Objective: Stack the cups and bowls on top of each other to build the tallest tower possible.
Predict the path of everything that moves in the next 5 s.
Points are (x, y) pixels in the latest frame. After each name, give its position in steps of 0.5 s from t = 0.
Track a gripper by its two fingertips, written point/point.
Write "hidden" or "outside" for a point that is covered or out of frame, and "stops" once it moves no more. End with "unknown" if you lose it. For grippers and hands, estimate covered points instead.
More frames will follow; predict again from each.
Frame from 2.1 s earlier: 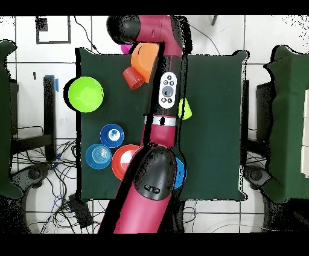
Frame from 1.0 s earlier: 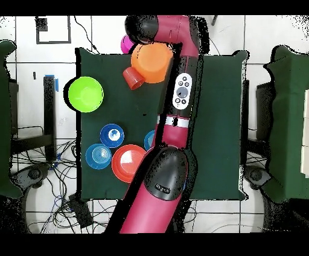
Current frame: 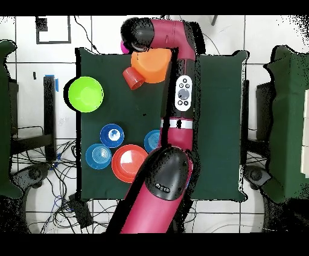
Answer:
orange bowl: (152, 62) (153, 66) (154, 70) (156, 74) (157, 78) (158, 80) (159, 81) (159, 81) (159, 82) (159, 86) (158, 91)
gripper: (146, 34)/(146, 34) (145, 42)/(145, 42) (149, 46)/(149, 46) (154, 52)/(154, 52) (154, 56)/(154, 56) (155, 58)/(155, 58) (156, 58)/(156, 58) (159, 58)/(159, 58) (161, 59)/(161, 59) (161, 63)/(161, 63) (161, 68)/(161, 68)

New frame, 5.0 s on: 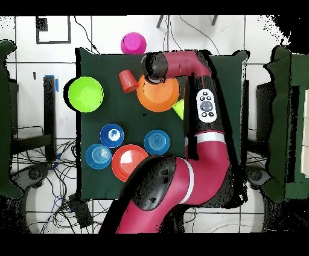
orange bowl: (158, 91) (156, 97) (156, 101) (154, 104) (153, 108) (152, 112) (151, 115) stops
red cup: (128, 81) (128, 81) (130, 80) (133, 78) (135, 77) (136, 76) (136, 76) (136, 76) (135, 77) (135, 77) hidden
translucent blue cup: (157, 142) (157, 142) (157, 142) (157, 142) (157, 142) (157, 144) (158, 146) stops
gripper: (161, 68)/(161, 68) (160, 74)/(160, 74) (160, 78)/(160, 78) (161, 82)/(161, 82) (158, 86)/(158, 86) (155, 90)/(155, 90) (153, 92)/(153, 92) (152, 95)/(152, 95) (151, 93)/(151, 93) (149, 79)/(149, 79) (146, 71)/(146, 71)

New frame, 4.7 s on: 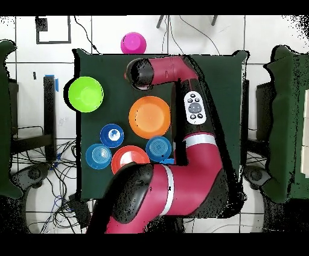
gripper: (148, 74)/(148, 74) (145, 72)/(145, 72) (140, 79)/(140, 79) (140, 92)/(140, 92) (144, 110)/(144, 110) (151, 119)/(151, 119) (150, 121)/(150, 121) (145, 123)/(145, 123) (143, 126)/(143, 126) (144, 127)/(144, 127) (146, 126)/(146, 126)

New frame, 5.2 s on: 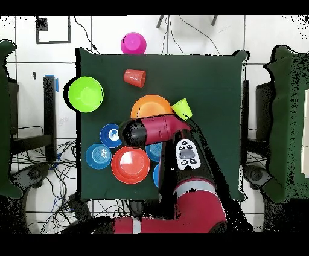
orange bowl: (152, 116) (152, 116) (153, 116) (154, 114) (157, 108) (157, 105) stops
gripper: (146, 126)/(146, 126) (146, 127)/(146, 127) (147, 126)/(147, 126) (149, 123)/(149, 123) (152, 116)/(152, 116) (152, 115)/(152, 115) (152, 115)/(152, 115) (153, 115)/(153, 115) (153, 115)/(153, 115) (153, 116)/(153, 116) (151, 125)/(151, 125)

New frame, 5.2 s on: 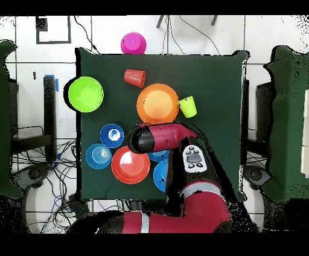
gripper: (151, 128)/(151, 128) (150, 131)/(150, 131) (149, 132)/(155, 133) (147, 129)/(156, 131) (143, 130)/(152, 131) (136, 131)/(144, 132) (125, 130)/(134, 132) (120, 123)/(129, 126) (118, 113)/(127, 117) (116, 108)/(125, 111) (113, 104)/(121, 108)

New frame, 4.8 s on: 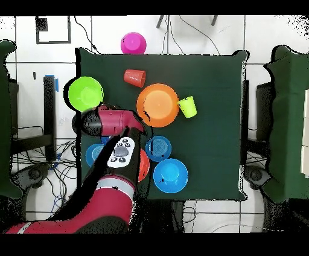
lime green bowl: (86, 94) (86, 94) (86, 94) (86, 94) (86, 94) (86, 94) (86, 94) (86, 94) (84, 94) (78, 93) (72, 92)
gripper: (115, 106)/(123, 110) (112, 104)/(120, 108) (109, 101)/(118, 105) (106, 100)/(115, 105) (104, 97)/(113, 102) (102, 92)/(111, 97) (101, 91)/(110, 95) (104, 94)/(113, 98) (106, 96)/(114, 100) (99, 93)/(107, 97) (90, 86)/(99, 90)

